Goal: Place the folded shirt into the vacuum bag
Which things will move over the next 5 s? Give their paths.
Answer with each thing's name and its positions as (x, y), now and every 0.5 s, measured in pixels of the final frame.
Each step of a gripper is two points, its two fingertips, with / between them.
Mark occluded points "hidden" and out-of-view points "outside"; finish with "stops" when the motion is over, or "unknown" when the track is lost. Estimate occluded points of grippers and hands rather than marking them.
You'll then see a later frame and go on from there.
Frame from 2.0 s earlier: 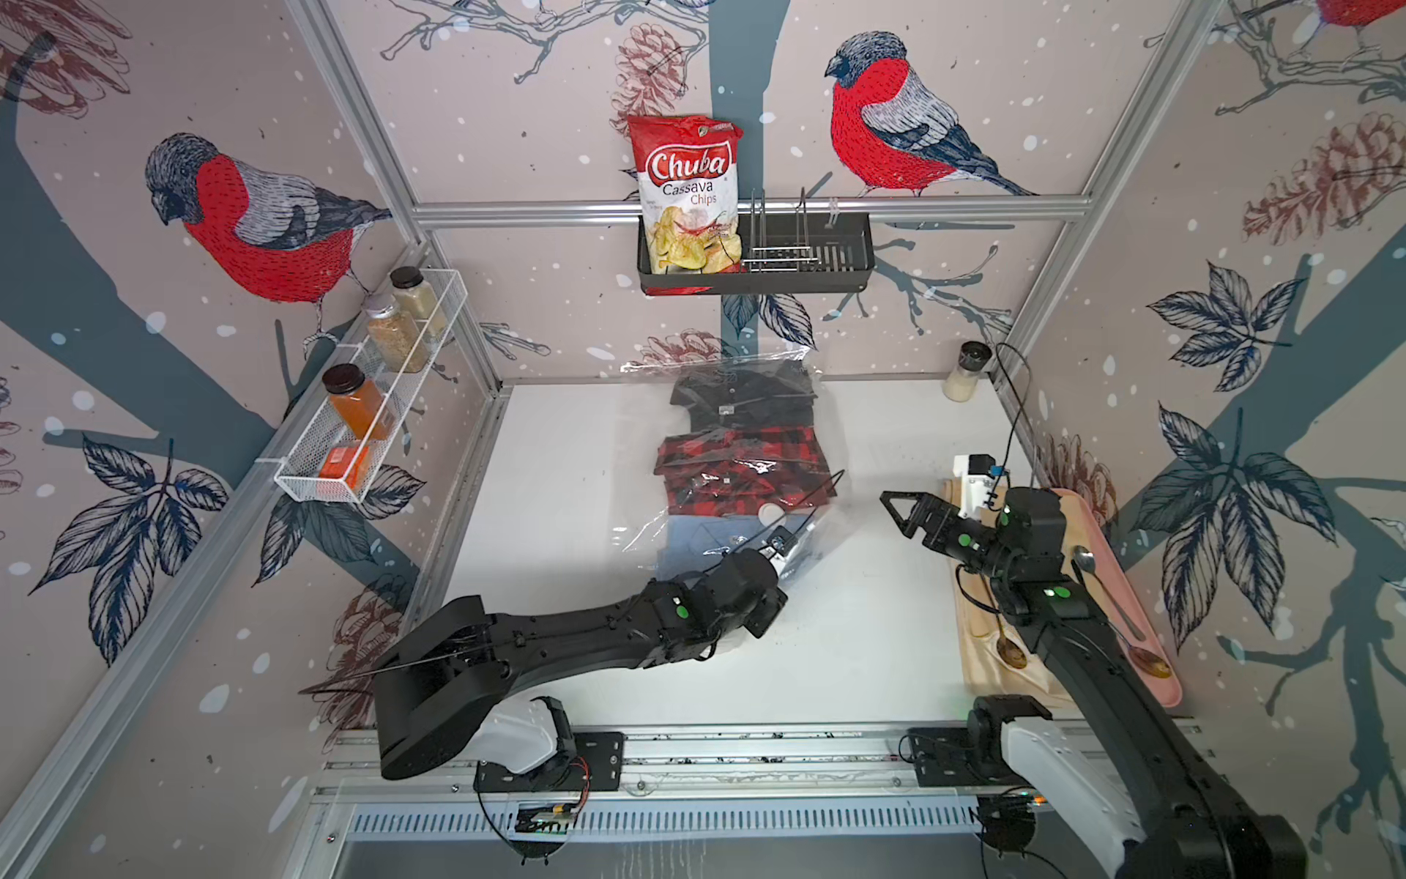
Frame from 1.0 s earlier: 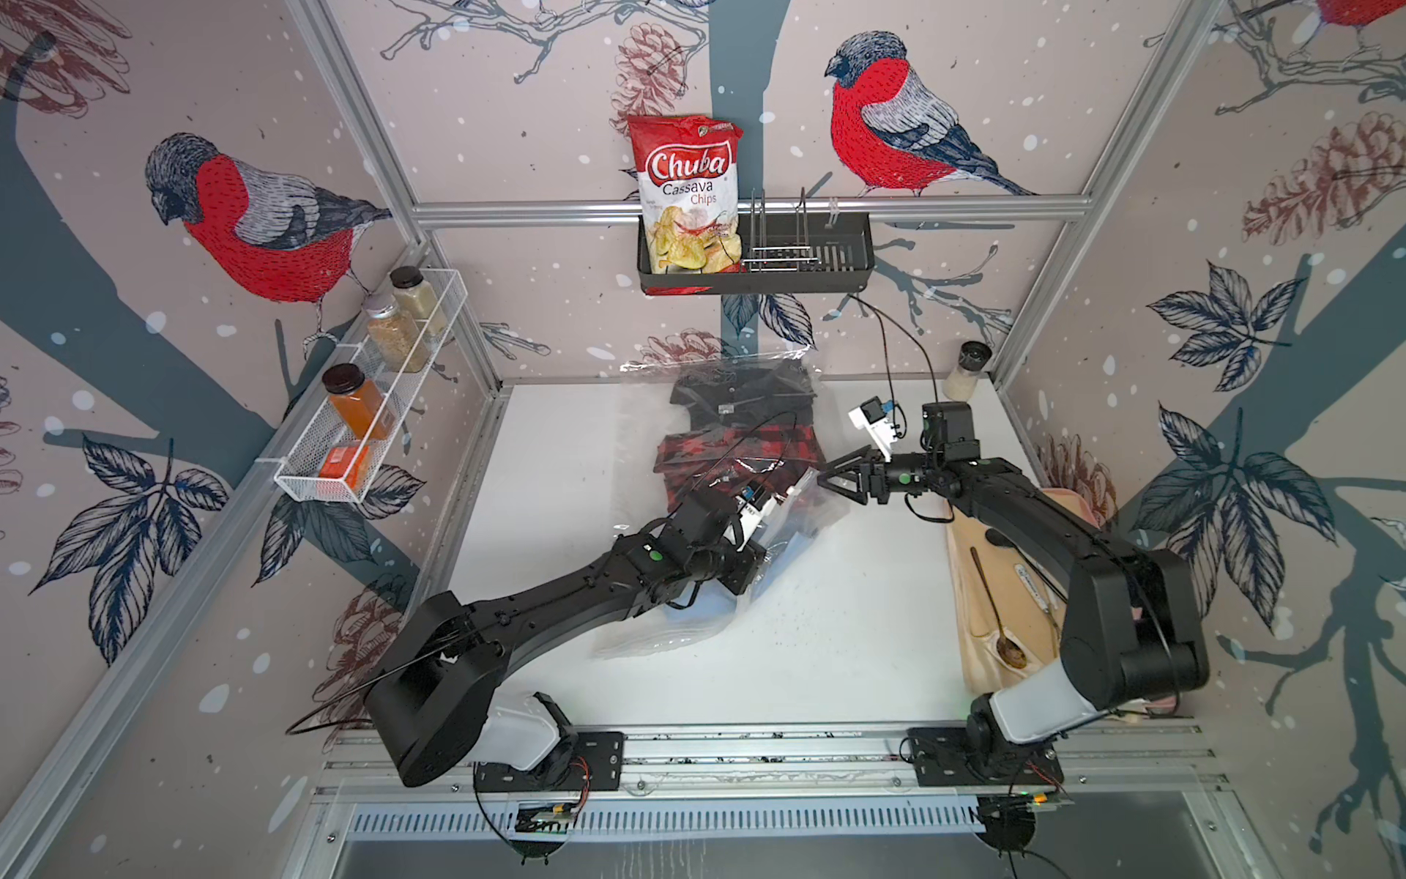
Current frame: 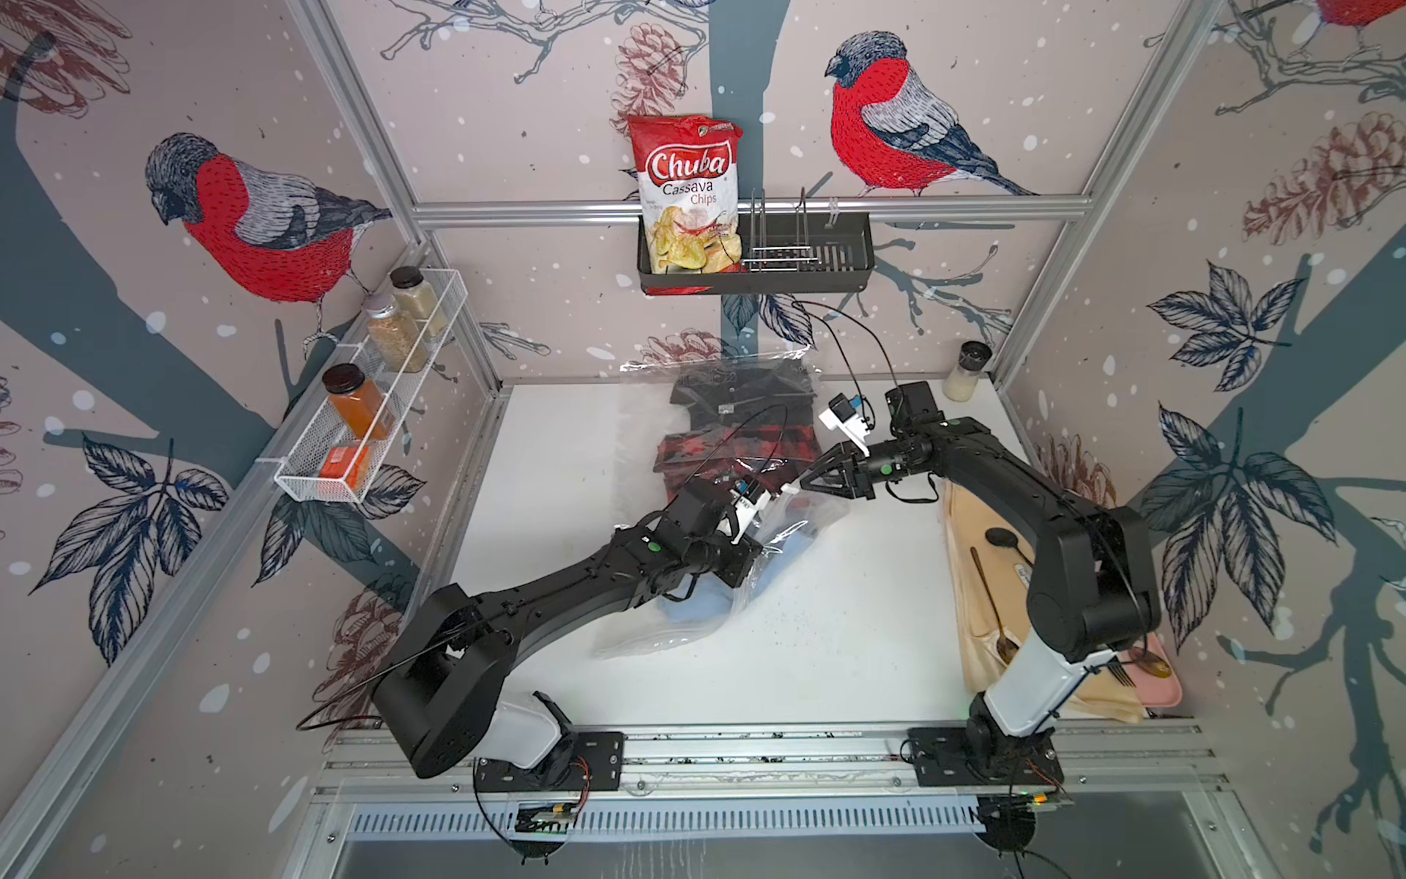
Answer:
robot's left gripper: (759, 547)/(760, 548) (756, 529)/(777, 544) (777, 479)/(798, 497) (796, 494)/(801, 500) (799, 498)/(801, 500) (802, 495)/(805, 498) (803, 500)/(806, 503) (802, 500)/(805, 503) (793, 496)/(815, 516) (804, 493)/(818, 505) (809, 490)/(814, 493)
robot's right gripper: (800, 485)/(800, 477) (801, 484)/(801, 484) (803, 480)/(803, 479) (802, 483)/(802, 483) (803, 485)/(803, 484) (818, 471)/(819, 470) (830, 460)/(831, 460) (838, 457)/(838, 456) stops

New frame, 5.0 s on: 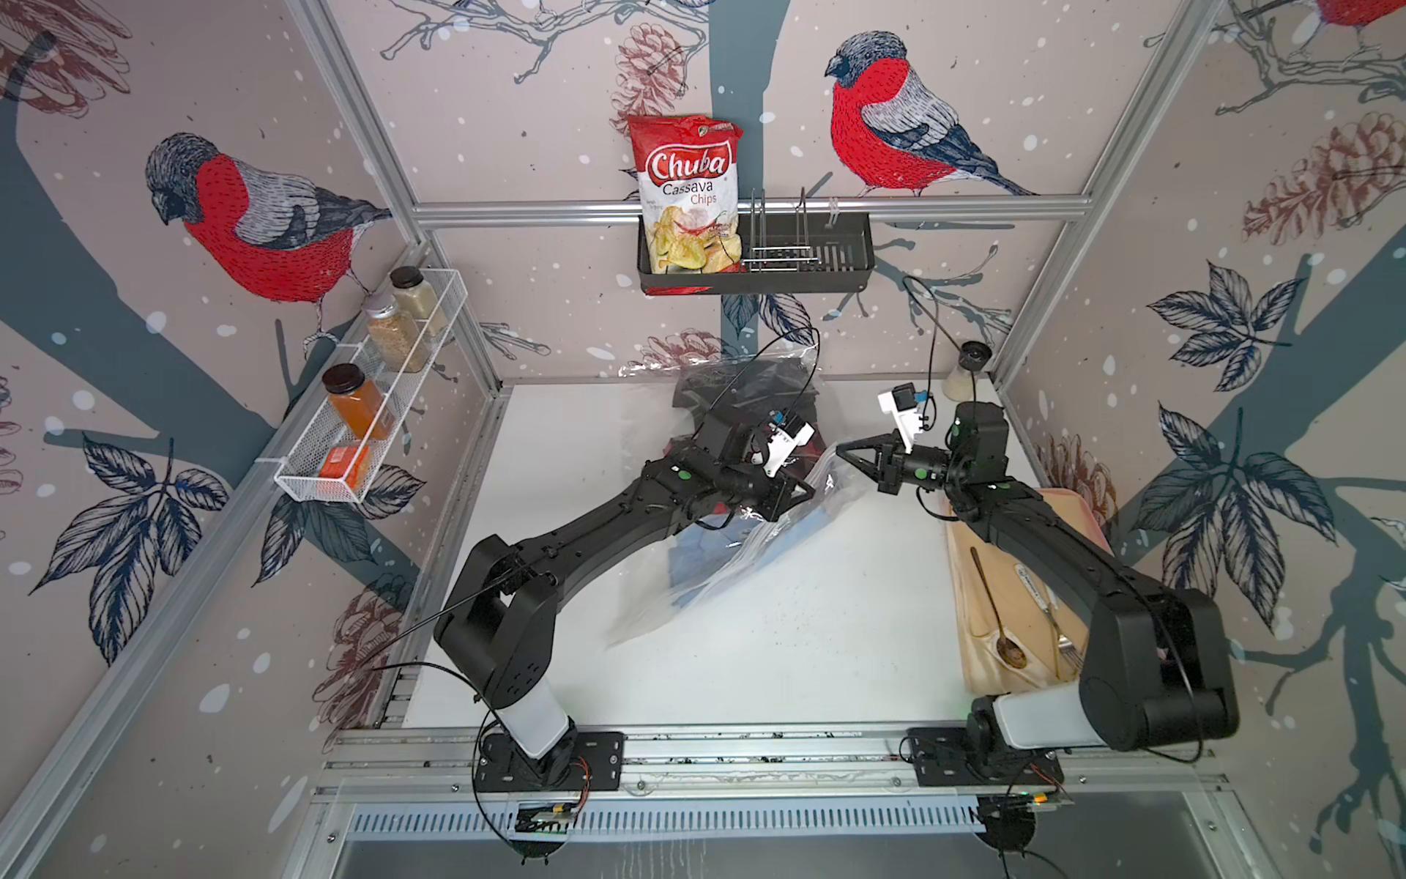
clear plastic vacuum bag: (734, 483) (735, 485) (736, 485) (736, 481) (737, 479) (742, 476) (747, 475) (753, 472) (760, 472) (769, 472) (775, 474)
folded red plaid shirt: (751, 466) (753, 466) (753, 466) (754, 466) (756, 463) (761, 462) (764, 461) (769, 459) (773, 459) stops
folded light blue shirt: (743, 543) (746, 543) (747, 542) (747, 540) (751, 538) (762, 537) (771, 536) (780, 534) (791, 532) (806, 530) (816, 531)
robot's left gripper: (809, 490)/(814, 493) (810, 492)/(813, 495) (808, 496)/(811, 498) (807, 495)/(810, 497) (801, 499)/(804, 501) (791, 509)/(794, 512) (787, 521)/(790, 524) (787, 528)/(790, 530) (787, 540)/(790, 543) (786, 558)/(789, 560) (784, 572)/(787, 575)
robot's right gripper: (837, 450)/(837, 450) (838, 448)/(839, 448) (845, 452)/(845, 452) (851, 449)/(852, 449) (853, 444)/(854, 443) (860, 433)/(860, 433) (866, 424)/(866, 424) (872, 420)/(873, 420) (880, 413)/(880, 413) (893, 407)/(893, 407) (902, 404)/(903, 404)

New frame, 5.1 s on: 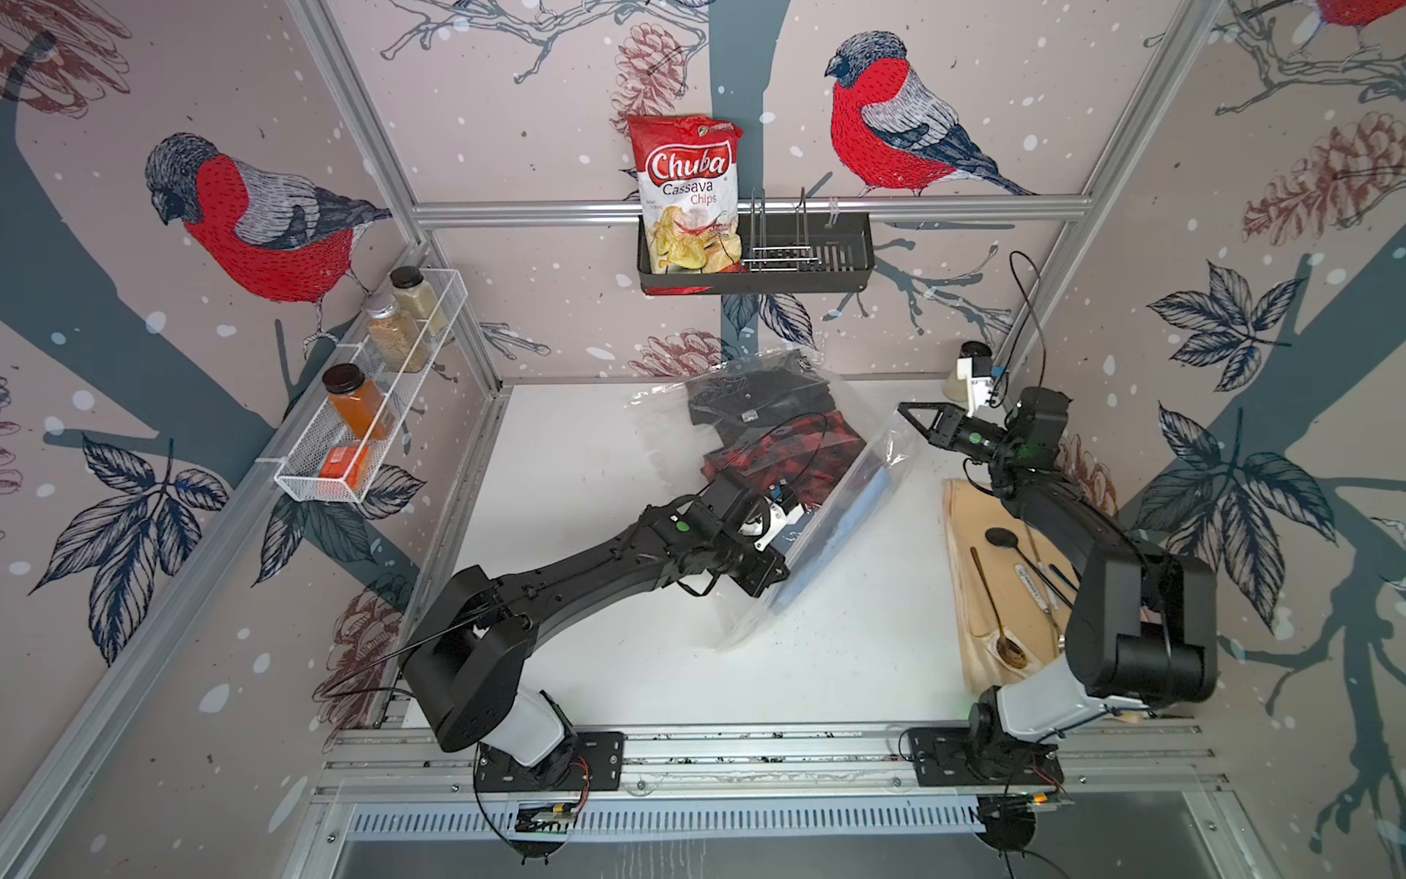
clear plastic vacuum bag: (776, 475) (781, 476) (785, 477) (790, 480) (796, 486) (802, 497) (817, 519) (817, 519) (812, 523) (793, 543) (793, 543)
folded dark grey shirt: (760, 400) (762, 401) (762, 402) (763, 403) (765, 404) (767, 404) (767, 404) (767, 404) (754, 412) (705, 442) (705, 443)
folded red plaid shirt: (784, 461) (789, 464) (792, 466) (796, 466) (801, 469) (804, 470) (804, 470) (804, 470) (798, 477) (773, 505) (773, 505)
folded light blue shirt: (817, 532) (824, 535) (830, 537) (836, 539) (844, 545) (850, 552) (859, 563) (859, 563) (860, 567) (866, 582) (866, 582)
robot's left gripper: (782, 576)/(785, 579) (778, 590)/(781, 593) (778, 604)/(781, 606) (780, 616)/(783, 619) (781, 627)/(784, 630) (782, 622)/(804, 640) (782, 509)/(823, 528) (751, 425)/(788, 431) (733, 465)/(767, 467) (678, 543)/(716, 537) (688, 454)/(730, 445)
robot's right gripper: (902, 405)/(903, 405) (910, 404)/(910, 404) (919, 403)/(919, 403) (927, 403)/(927, 404) (938, 402)/(938, 402) (955, 384)/(970, 395) (941, 416)/(970, 431) (845, 510)/(870, 515) (845, 548)/(870, 558) (874, 499)/(900, 511) (812, 503)/(839, 506)

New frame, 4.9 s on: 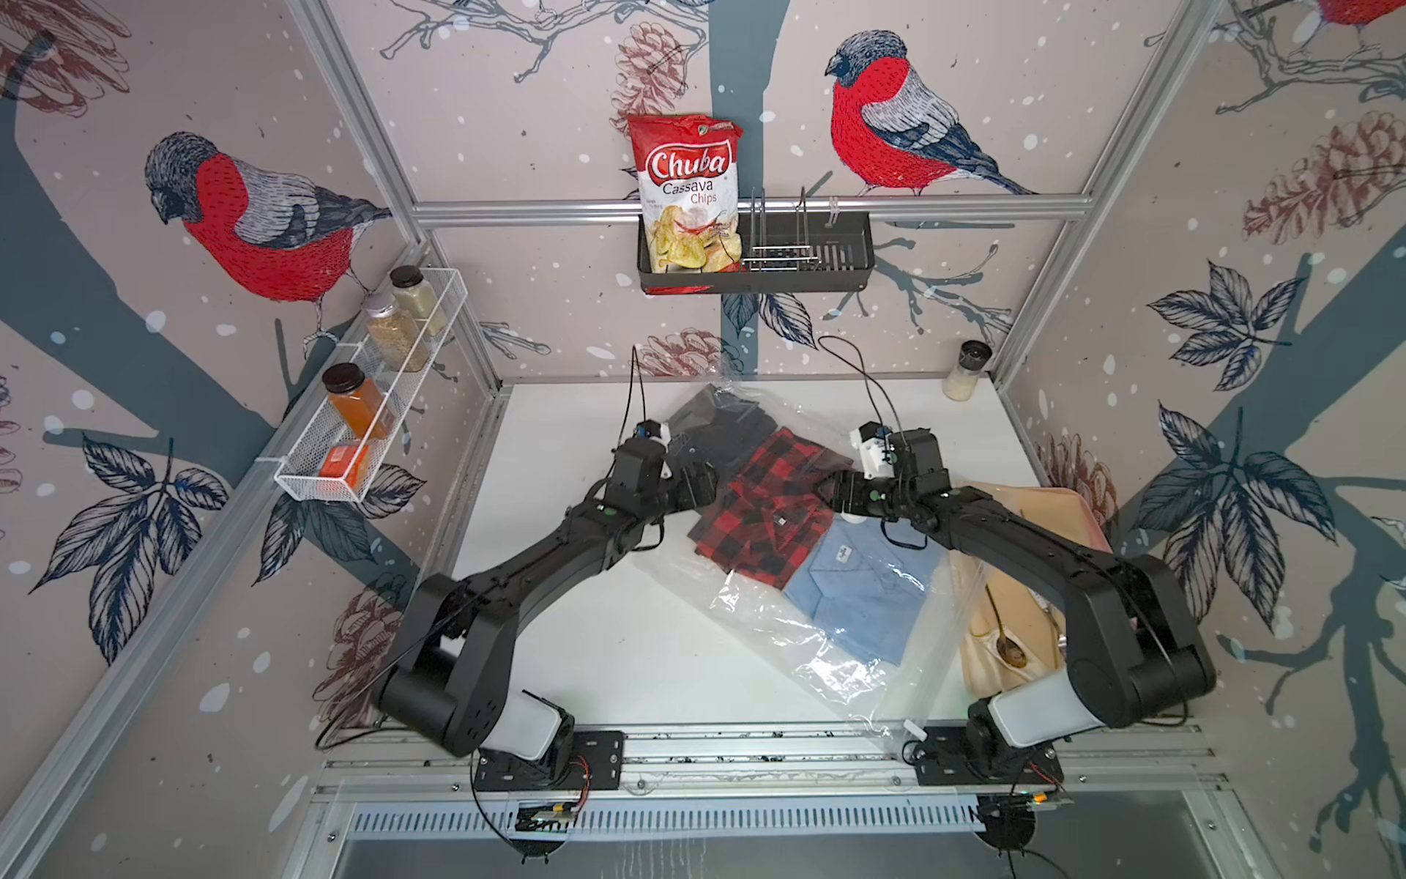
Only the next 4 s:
folded dark grey shirt: (705, 442) (699, 457) (682, 480) (662, 498) stops
folded light blue shirt: (866, 582) (873, 568) (881, 542) (876, 528) stops
robot's left gripper: (674, 487)/(717, 476) (703, 451)/(742, 447) (662, 513)/(703, 504) (647, 525)/(691, 515) (618, 498)/(665, 486) (556, 497)/(611, 481) (529, 520)/(584, 506) (524, 508)/(579, 492) (526, 504)/(581, 491)
robot's right gripper: (815, 488)/(841, 492) (835, 539)/(862, 547) (840, 479)/(864, 489) (790, 533)/(814, 535) (825, 495)/(859, 496) (947, 475)/(1000, 490) (972, 506)/(1026, 529) (956, 511)/(1009, 532) (940, 482)/(994, 496)

